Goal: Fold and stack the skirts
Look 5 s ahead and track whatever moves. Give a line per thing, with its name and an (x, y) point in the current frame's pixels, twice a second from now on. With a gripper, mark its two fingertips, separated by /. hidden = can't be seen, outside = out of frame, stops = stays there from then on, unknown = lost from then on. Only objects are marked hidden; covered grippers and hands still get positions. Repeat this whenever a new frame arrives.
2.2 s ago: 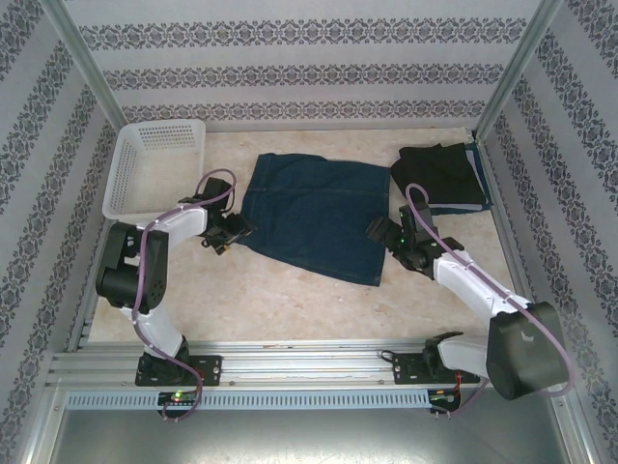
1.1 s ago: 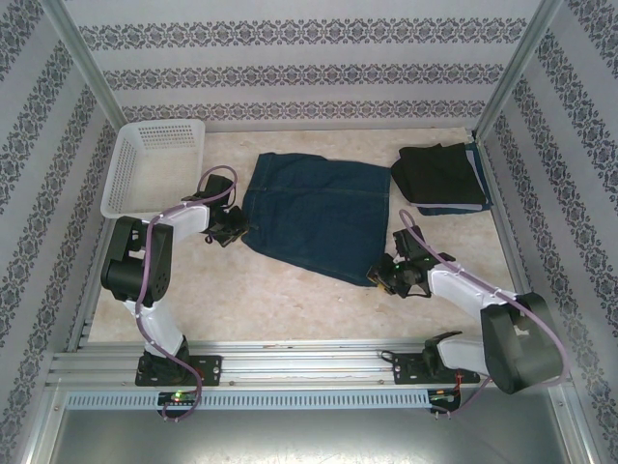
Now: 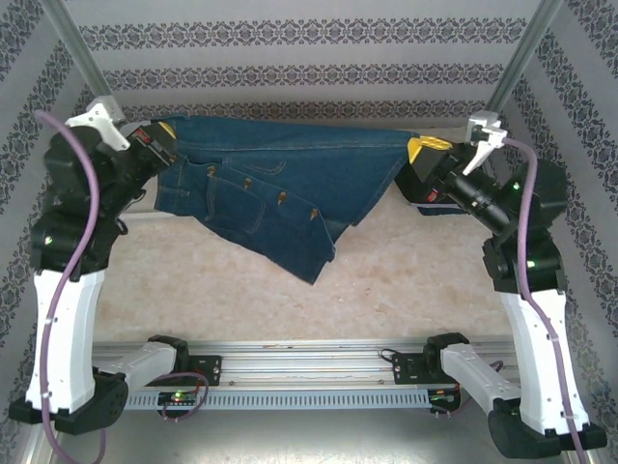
blue denim skirt: (278, 184) (311, 207) (321, 205) (321, 205) (311, 209) (304, 213) (298, 217) (294, 218) (294, 218) (295, 222) (297, 226)
robot's left gripper: (165, 130)/(166, 129) (233, 149)/(235, 146) (233, 158)/(260, 139) (253, 214)/(278, 199) (242, 225)/(267, 208) (211, 234)/(236, 213) (210, 260)/(224, 246) (212, 260)/(220, 251) (212, 260)/(220, 252) (217, 244)/(218, 244) (196, 274)/(218, 248)
robot's right gripper: (412, 142)/(413, 141) (392, 112)/(392, 112) (363, 138)/(392, 144) (340, 212)/(369, 216) (361, 223)/(372, 222) (345, 205)/(366, 208) (346, 258)/(368, 268) (347, 279)/(360, 287) (343, 282)/(354, 289) (368, 261)/(368, 262) (376, 268)/(392, 277)

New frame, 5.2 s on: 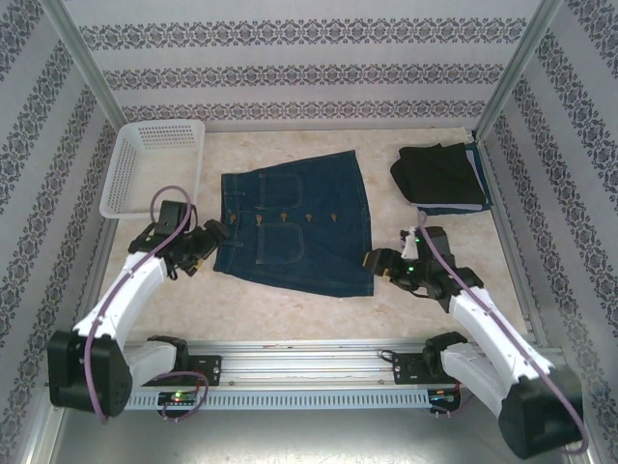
blue denim skirt: (298, 227) (296, 230) (294, 234) (292, 237) (290, 236) (288, 235) (288, 226) (289, 210) (290, 206) (300, 229) (303, 238)
robot's left gripper: (202, 259)/(223, 237) (235, 271)/(258, 253) (207, 279)/(233, 257) (208, 289)/(224, 273) (208, 289)/(220, 276) (208, 288)/(218, 279) (212, 261)/(213, 261) (215, 205)/(215, 205) (223, 211)/(223, 210) (235, 244)/(236, 243) (227, 236)/(228, 236)
robot's right gripper: (366, 262)/(382, 271) (344, 274)/(363, 286) (353, 284)/(372, 298) (352, 298)/(365, 315) (355, 304)/(363, 315) (351, 290)/(356, 298) (366, 273)/(366, 274) (355, 181)/(355, 181) (346, 202)/(346, 203) (370, 233)/(371, 233) (370, 207)/(370, 207)

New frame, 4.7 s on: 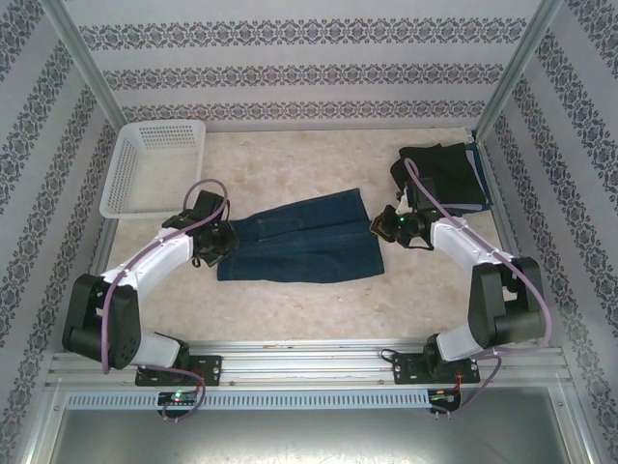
blue denim skirt: (306, 243) (301, 235) (300, 226) (299, 217) (302, 208) (302, 207) (299, 219) (297, 225) (297, 225) (297, 225) (299, 220)
robot's left gripper: (230, 249)/(231, 248) (226, 234)/(227, 234) (223, 217)/(224, 216) (223, 214)/(230, 208) (215, 198)/(242, 177) (254, 222)/(280, 207) (244, 236)/(271, 220) (250, 205)/(278, 191) (281, 190)/(302, 201) (290, 206)/(294, 211) (291, 197)/(292, 198)
robot's right gripper: (373, 229)/(373, 230) (365, 204)/(365, 205) (367, 191)/(367, 191) (362, 181)/(362, 181) (357, 145)/(376, 164) (332, 169)/(353, 185) (343, 197)/(365, 214) (350, 180)/(368, 186) (349, 188)/(361, 191) (354, 193)/(354, 193) (363, 176)/(363, 176)

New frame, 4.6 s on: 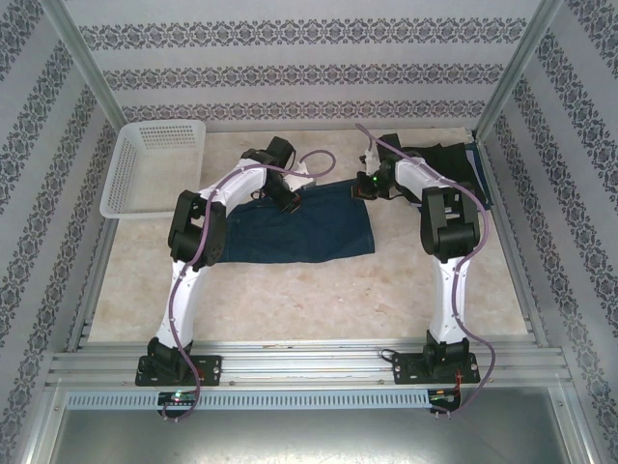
blue denim skirt: (297, 225) (300, 218) (302, 211) (303, 205) (298, 201) (291, 201) (291, 201) (295, 202) (300, 202) (298, 205) (295, 207)
robot's left gripper: (292, 207)/(293, 208) (292, 191)/(292, 192) (289, 190)/(289, 190) (288, 173)/(289, 173) (276, 180)/(278, 182) (263, 178)/(280, 185) (262, 199)/(289, 188) (254, 217)/(277, 200) (253, 219)/(276, 202) (233, 223)/(257, 203) (215, 246)/(238, 232)
robot's right gripper: (355, 195)/(355, 195) (363, 170)/(363, 170) (352, 162)/(353, 163) (356, 140)/(356, 140) (340, 149)/(347, 152) (334, 153)/(355, 165) (321, 174)/(339, 191) (349, 173)/(367, 193) (326, 164)/(347, 179) (331, 166)/(356, 175) (282, 219)/(309, 210)

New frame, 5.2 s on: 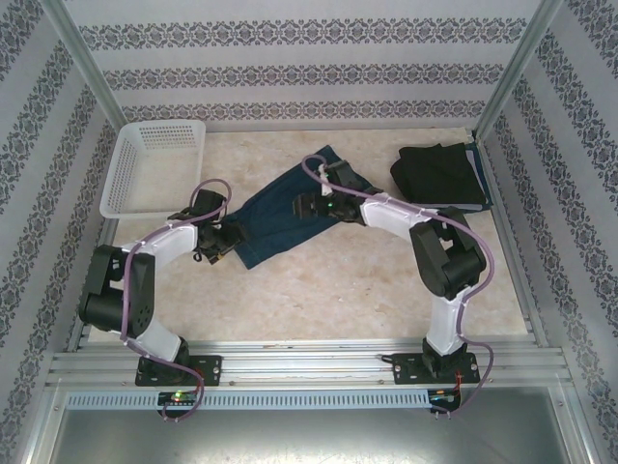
blue denim skirt: (295, 207) (295, 208) (299, 203) (292, 206) (283, 212) (273, 217) (272, 218) (272, 218) (271, 219) (276, 210) (279, 203)
robot's left gripper: (224, 253)/(243, 241) (236, 249)/(243, 244) (243, 228)/(244, 227) (205, 224)/(206, 224) (209, 207)/(210, 207) (267, 208)/(268, 208) (284, 209)/(292, 208) (272, 187)/(303, 179) (250, 197)/(278, 186) (244, 223)/(272, 208) (250, 200)/(279, 190)
robot's right gripper: (300, 206)/(328, 204) (312, 198)/(337, 205) (312, 198)/(336, 207) (319, 191)/(343, 201) (290, 223)/(311, 237) (296, 216)/(313, 233) (307, 216)/(323, 235) (314, 213)/(332, 227) (282, 228)/(300, 241) (309, 207)/(312, 208) (306, 188)/(321, 188)

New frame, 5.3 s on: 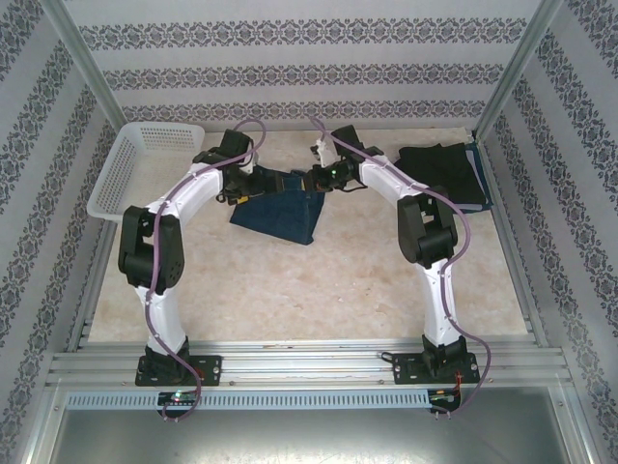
blue denim skirt: (279, 204) (277, 198) (277, 199) (276, 199) (274, 198) (277, 198) (313, 185) (356, 168) (400, 152) (432, 160) (436, 165)
robot's left gripper: (247, 197)/(276, 190) (240, 191)/(269, 182) (264, 187)/(291, 180) (257, 200)/(285, 191) (258, 202)/(285, 192) (256, 201)/(284, 190) (239, 191)/(266, 177) (238, 194)/(264, 177) (238, 197)/(264, 179) (229, 197)/(256, 179) (197, 205)/(229, 189)
robot's right gripper: (303, 187)/(306, 187) (297, 176)/(302, 176) (312, 176)/(337, 185) (299, 200)/(319, 211) (302, 200)/(305, 202) (306, 197)/(307, 197) (345, 186)/(347, 186) (393, 156)/(394, 156) (417, 137)/(419, 137) (459, 145)/(460, 145) (463, 168)/(495, 164)

